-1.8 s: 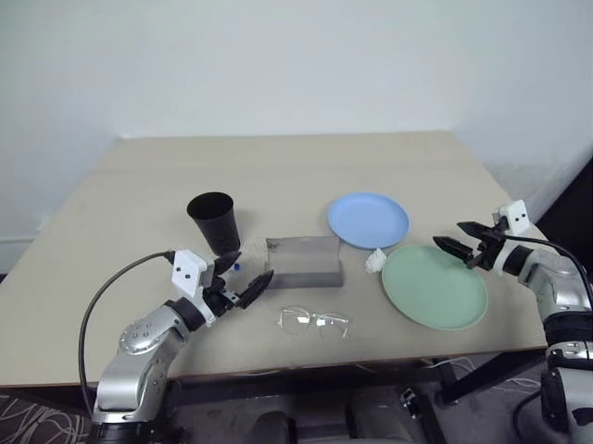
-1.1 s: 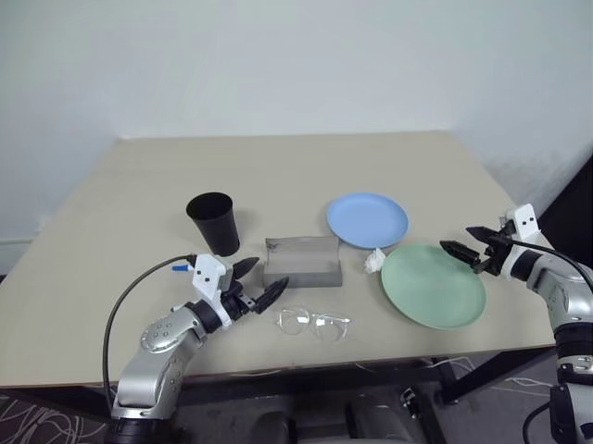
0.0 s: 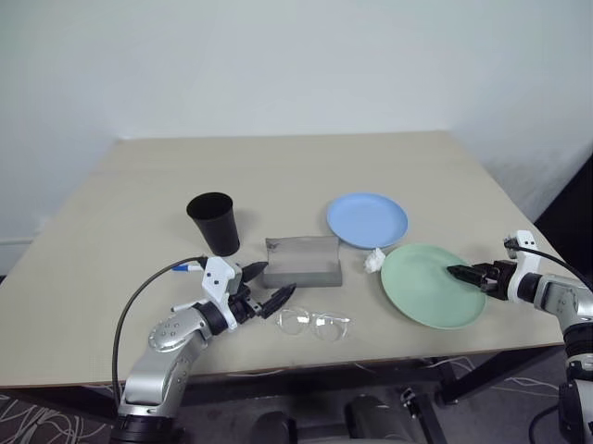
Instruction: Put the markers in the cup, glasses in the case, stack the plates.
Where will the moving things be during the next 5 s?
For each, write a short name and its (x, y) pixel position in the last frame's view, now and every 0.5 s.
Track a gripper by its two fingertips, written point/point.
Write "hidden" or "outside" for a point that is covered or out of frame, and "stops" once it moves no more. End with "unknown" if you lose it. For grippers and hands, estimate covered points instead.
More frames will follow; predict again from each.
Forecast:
green plate: (434, 287) (424, 270) (415, 254) (372, 218) (371, 212) (362, 216) stops
crumpled white tissue: (374, 262) (373, 266) (372, 271) (372, 264) (365, 262) (365, 262) (365, 262) (365, 262) (367, 263) (372, 238) (376, 221)
left gripper: (269, 263)/(296, 284) (270, 262)/(297, 284) (270, 262)/(298, 284) (270, 259)/(296, 281) (269, 262)/(296, 283) (273, 259)/(298, 286) (285, 267)/(294, 304) (303, 276)/(301, 319) (310, 273)/(314, 314) (307, 268)/(316, 307) (303, 264)/(313, 302)
right gripper: (460, 269)/(447, 268) (452, 252)/(444, 250) (445, 234)/(441, 232) (405, 203)/(402, 201) (403, 200)/(399, 200) (409, 185)/(393, 189) (400, 198)/(383, 211) (383, 230)/(370, 248) (377, 252)/(360, 271) (378, 233)/(365, 244) (378, 214)/(367, 223)

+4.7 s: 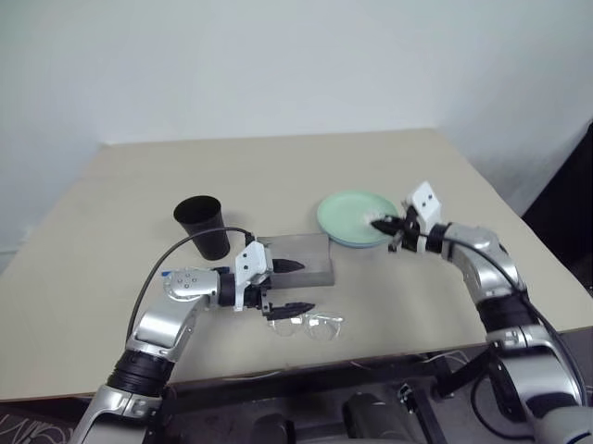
clear eyeglasses: (307, 325) (307, 325) (307, 325) (307, 325) (308, 322) (309, 321) (313, 315) (302, 237) (299, 258) (296, 266) (296, 266)
left gripper: (305, 266)/(315, 305) (302, 262)/(312, 300) (299, 257)/(310, 294) (315, 276)/(312, 315) (318, 295)/(312, 319) (315, 306)/(311, 321) (314, 303)/(314, 309) (304, 223)/(303, 228) (302, 249)/(301, 253) (301, 244)/(300, 259) (303, 214)/(303, 219)
right gripper: (379, 217)/(370, 223) (377, 211)/(365, 223) (375, 205)/(360, 222) (365, 238)/(357, 261) (364, 248)/(357, 272) (362, 245)/(354, 268) (362, 240)/(353, 262) (370, 228)/(359, 250) (370, 228)/(359, 250) (369, 228)/(357, 249) (365, 229)/(353, 250)

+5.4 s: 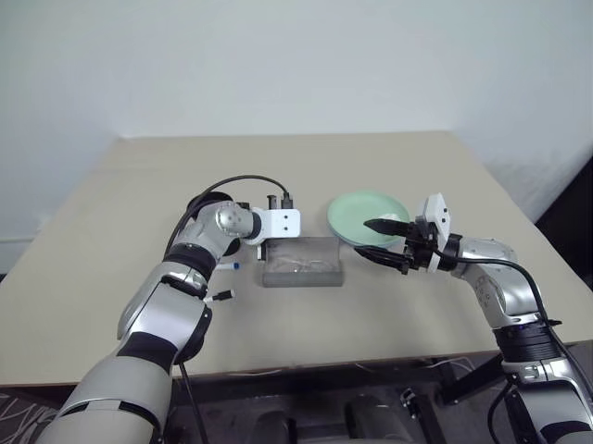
black-capped marker: (205, 300) (205, 300) (205, 300) (206, 299) (207, 298) (233, 253) (203, 165) (212, 188) (227, 223) hidden hidden
left gripper: (297, 232)/(296, 238) (285, 264)/(284, 268) (253, 278)/(252, 284) (236, 283)/(234, 302) (229, 291)/(228, 304) (258, 237)/(258, 242) (205, 138)/(210, 144) (205, 154)/(218, 160) (196, 163)/(217, 177) (177, 170)/(196, 200) (171, 220)/(181, 251)
right gripper: (363, 223)/(353, 248) (365, 221)/(354, 246) (362, 220)/(352, 245) (358, 225)/(347, 250) (356, 228)/(346, 252) (357, 228)/(347, 252) (353, 224)/(343, 248) stops

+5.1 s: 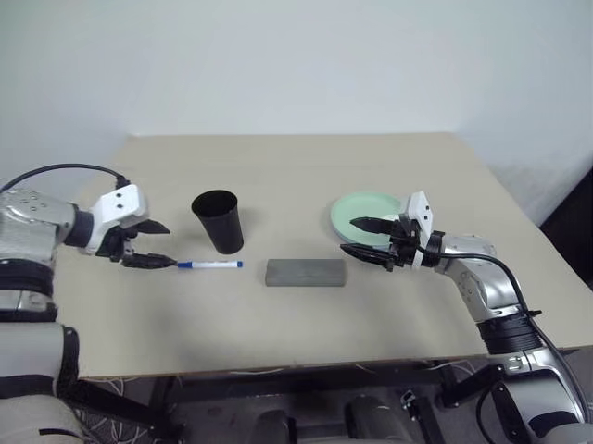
blue-capped marker: (209, 265) (209, 265) (209, 266) (207, 272) (207, 269) (207, 224) (207, 180) (213, 170) (223, 222) stops
left gripper: (170, 232)/(178, 263) (198, 244)/(203, 272) (206, 255)/(210, 280) (207, 266)/(208, 277) (207, 264)/(208, 271) (207, 222)/(210, 228) (207, 180)/(212, 186) (208, 162)/(218, 166) (204, 168)/(228, 175) (194, 167)/(223, 178) (201, 228)/(227, 249)
right gripper: (349, 221)/(339, 246) (349, 222)/(339, 246) (351, 223)/(341, 248) (351, 222)/(341, 247) (349, 221)/(339, 245) (345, 216)/(335, 241) (340, 211)/(331, 237) (338, 208)/(329, 235) (338, 207)/(329, 234) (340, 212)/(330, 238) (362, 226)/(350, 246)

